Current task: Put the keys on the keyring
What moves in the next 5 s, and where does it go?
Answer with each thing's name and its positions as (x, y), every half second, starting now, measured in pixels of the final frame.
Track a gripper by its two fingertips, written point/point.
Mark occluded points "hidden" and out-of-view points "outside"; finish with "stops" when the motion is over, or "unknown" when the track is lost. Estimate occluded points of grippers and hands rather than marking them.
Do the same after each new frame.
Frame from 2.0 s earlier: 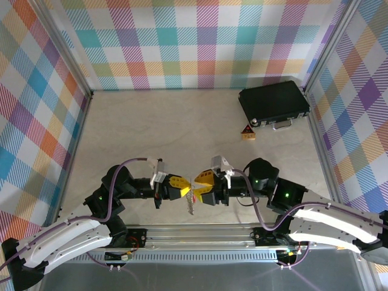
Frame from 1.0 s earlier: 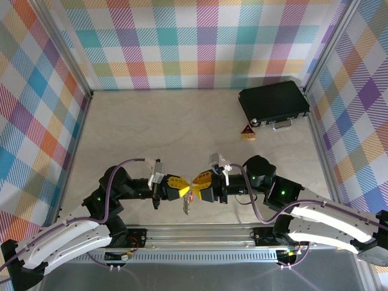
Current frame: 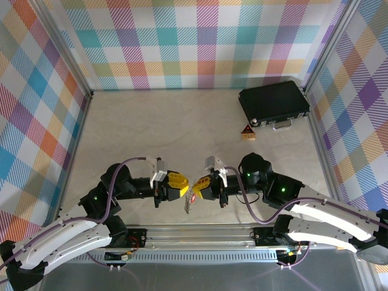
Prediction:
robot's left gripper: (188, 181)/(188, 186) (186, 176)/(188, 185) (189, 183)/(190, 191) (192, 185)/(192, 191) (193, 190)/(193, 191) (191, 188)/(191, 189) (191, 188)/(191, 188) (192, 187)/(192, 188) (192, 187)/(192, 188) (192, 187)/(192, 188) (192, 182)/(192, 189)

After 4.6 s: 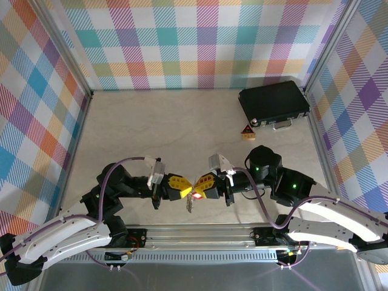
metal keyring holder: (192, 195) (194, 196) (199, 196) (198, 197) (197, 198) (195, 198) (197, 197) (201, 193) stops
robot's left gripper: (192, 187)/(192, 188) (190, 180)/(191, 189) (192, 183)/(193, 192) (197, 186)/(198, 191) (199, 191)/(199, 191) (197, 188)/(197, 189) (198, 186)/(198, 187) (198, 183)/(198, 188) (194, 182)/(195, 188) (195, 180)/(196, 188) (198, 178)/(200, 187)
robot's right gripper: (195, 189)/(195, 188) (198, 188)/(198, 188) (202, 189)/(202, 189) (203, 192)/(203, 192) (202, 193)/(202, 193) (201, 195)/(200, 188) (199, 192)/(199, 184) (201, 187)/(201, 187) (199, 190)/(199, 190) (201, 189)/(201, 189) (203, 187)/(203, 187)

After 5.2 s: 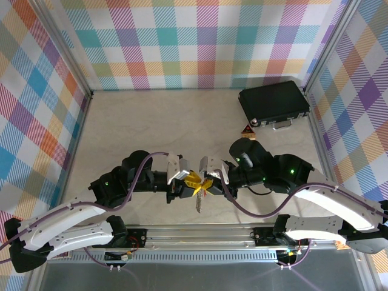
robot's left gripper: (201, 181)/(201, 186) (202, 185)/(202, 185) (202, 185)/(202, 186) (200, 186)/(200, 186) (199, 186)/(199, 187) (197, 181)/(198, 188) (198, 185)/(198, 189) (198, 188)/(198, 189) stops

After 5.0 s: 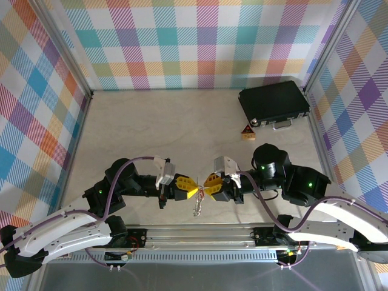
robot's left gripper: (198, 188)/(198, 188) (197, 188)/(197, 189) (198, 188)/(198, 189) (199, 187)/(199, 188) (200, 187)/(200, 187) (200, 186)/(200, 187) (195, 180)/(196, 187) (198, 186)/(198, 190) (198, 190)/(198, 191) stops

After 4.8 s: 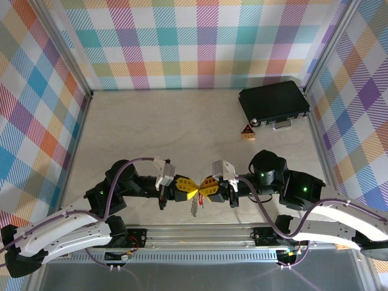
key with red tag: (201, 199) (201, 201) (203, 196) (202, 198) (201, 199) (201, 197) (202, 193) (201, 193) (199, 193) (199, 190) (199, 185)
robot's right gripper: (200, 192)/(200, 189) (200, 191)/(200, 191) (202, 192)/(202, 192) (202, 194)/(202, 194) (202, 194)/(202, 194) (200, 194)/(200, 191) (202, 193)/(202, 191) (202, 197)/(202, 190) (199, 201)/(199, 193) (195, 200)/(195, 192) (193, 195)/(193, 191)

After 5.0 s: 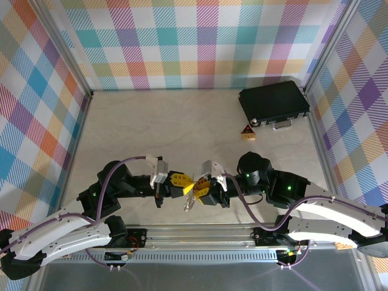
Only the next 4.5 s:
metal keyring holder: (192, 193) (193, 194) (195, 194) (195, 196) (195, 194) (197, 189) (202, 179) (207, 168) (202, 164) (197, 153)
robot's left gripper: (193, 183)/(193, 184) (192, 183)/(192, 184) (194, 185)/(194, 186) (194, 187)/(194, 188) (192, 185)/(192, 185) (192, 180)/(193, 186) (181, 167)/(193, 188) (174, 166)/(189, 184) stops
robot's right gripper: (193, 195)/(193, 191) (195, 191)/(195, 190) (196, 189)/(196, 189) (199, 187)/(199, 187) (201, 185)/(201, 185) (201, 183)/(201, 182) (200, 176)/(200, 175) (206, 163)/(206, 162) (200, 153)/(201, 153) (195, 145)/(195, 145)

